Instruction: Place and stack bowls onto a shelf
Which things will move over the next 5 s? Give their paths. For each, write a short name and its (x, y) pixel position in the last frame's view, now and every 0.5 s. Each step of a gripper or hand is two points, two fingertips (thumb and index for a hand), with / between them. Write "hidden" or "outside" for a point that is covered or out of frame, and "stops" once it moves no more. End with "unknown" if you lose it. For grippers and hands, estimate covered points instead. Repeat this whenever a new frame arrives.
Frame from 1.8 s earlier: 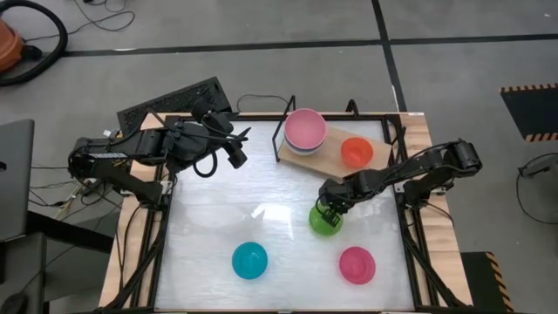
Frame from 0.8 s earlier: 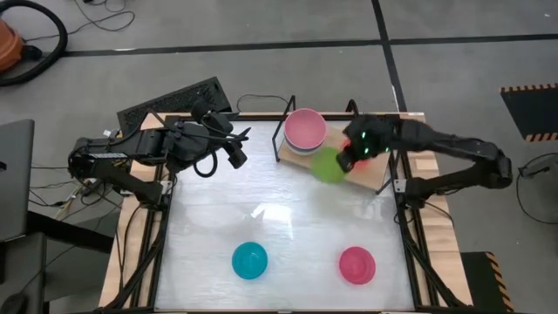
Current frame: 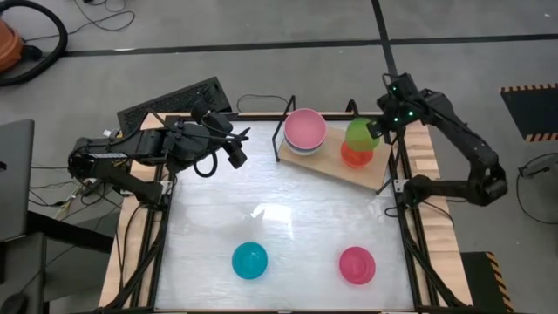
green bowl: (363, 135) (360, 143) (360, 144) (362, 147) (361, 149) stops
robot's right gripper: (371, 130)/(372, 129) (368, 137)/(369, 137) (368, 140)/(369, 139) (369, 138)/(370, 137) (368, 141)/(368, 140) (364, 140)/(368, 137) (357, 126)/(363, 121) (363, 176)/(365, 168) (369, 204)/(372, 195) (383, 200)/(389, 193) (392, 200)/(398, 192)

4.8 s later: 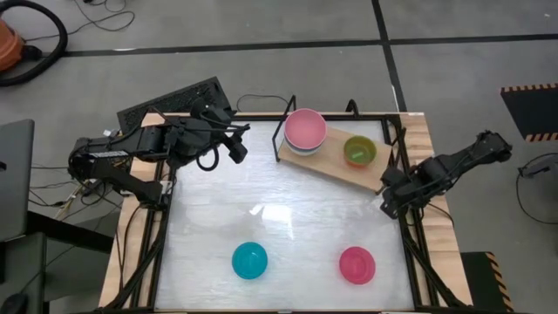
green bowl: (359, 150) (356, 151) (352, 151) stops
orange bowl: (359, 153) (355, 153) (352, 154) stops
wooden shelf with black frame: (336, 154) (332, 154) (329, 154) stops
robot's right gripper: (392, 199)/(398, 192) (393, 198)/(399, 190) (386, 190)/(392, 183) (382, 186)/(388, 180) (383, 181)/(390, 176) (364, 196)/(369, 192) (373, 186)/(378, 181) (373, 177)/(378, 173) (366, 184)/(371, 179) (368, 236)/(373, 227) (364, 251)/(370, 239)

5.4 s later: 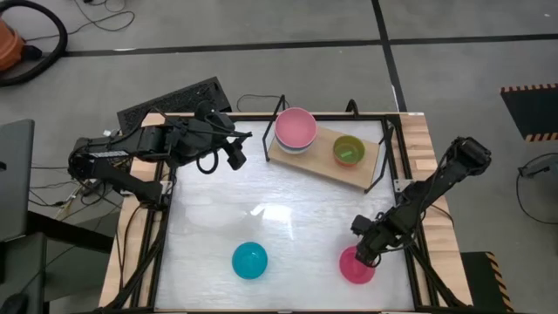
small magenta bowl: (357, 265) (360, 264) (360, 260) (337, 153) (353, 120) (352, 131) (351, 143) stops
robot's left gripper: (241, 118)/(250, 131) (241, 118)/(250, 131) (241, 118)/(250, 132) (241, 118)/(250, 132) (240, 120)/(249, 133) (240, 122)/(249, 135) (239, 121)/(249, 134) (239, 121)/(249, 134) (239, 121)/(249, 134) (248, 160)/(252, 174) (217, 199)/(220, 213)
robot's right gripper: (363, 251)/(370, 240) (365, 252)/(367, 248) (362, 248)/(362, 247) (341, 143)/(342, 142) (357, 110)/(357, 109) (355, 123)/(356, 123) (353, 134)/(354, 133) (356, 136)/(357, 134) (353, 134)/(358, 128) (333, 125)/(336, 117) (306, 166)/(306, 155)

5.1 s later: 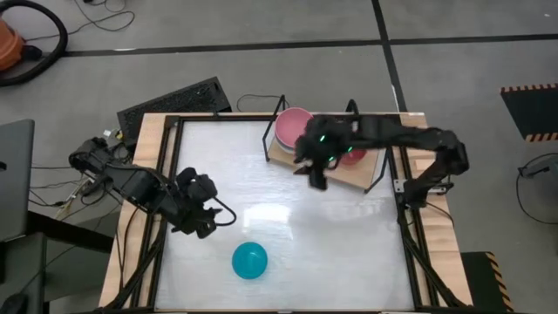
teal bowl: (249, 260) (249, 260) (249, 260) (253, 260) (274, 240) (315, 147) (353, 110) (353, 131) (354, 141) (356, 147) (356, 147)
robot's left gripper: (217, 196)/(222, 210) (217, 195)/(222, 209) (212, 197)/(214, 213) (211, 200)/(213, 216) (212, 194)/(215, 210) (222, 180)/(226, 196) (241, 151)/(246, 165) (248, 145)/(255, 158) (255, 147)/(261, 160) (254, 146)/(260, 159) (261, 134)/(266, 148)
robot's right gripper: (297, 174)/(297, 163) (261, 225)/(262, 214) (252, 247)/(255, 237) (259, 251)/(262, 242) (272, 240)/(272, 238) (317, 142)/(317, 141) (355, 104)/(356, 103) (354, 126)/(355, 126) (355, 136)/(356, 135) (354, 138)/(358, 133) (348, 117)/(350, 112)

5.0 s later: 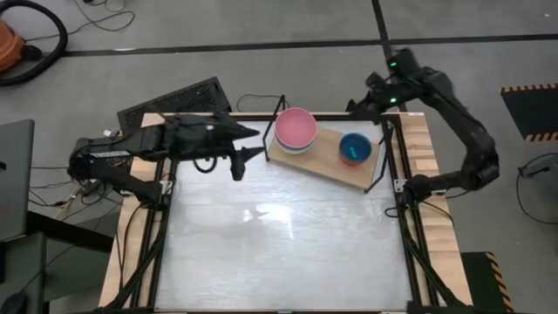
robot's left gripper: (261, 134)/(266, 148) (246, 126)/(250, 140) (255, 163)/(254, 177) (204, 156)/(201, 169) (214, 175)/(211, 186) (217, 181)/(213, 191) (216, 190)/(210, 200) (216, 194)/(210, 205) (218, 198)/(212, 210) (220, 188)/(217, 200) (220, 188)/(217, 200)
robot's right gripper: (348, 117)/(350, 112) (393, 139)/(390, 126) (407, 162)/(400, 150) (402, 158)/(397, 147) (374, 166)/(369, 157) (359, 189)/(354, 179) (362, 199)/(356, 189) (354, 207)/(350, 196) stops

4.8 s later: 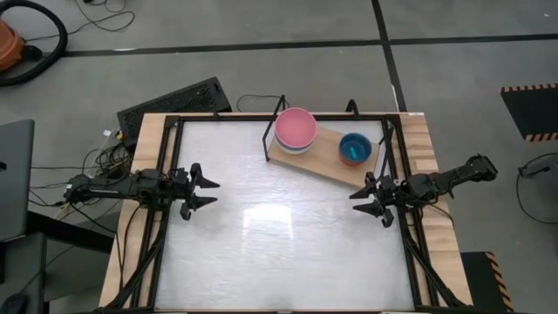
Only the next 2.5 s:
human hand: outside outside (0, 304)/(12, 295) (0, 309)/(8, 300) (0, 312)/(6, 304) (0, 312)/(5, 304)

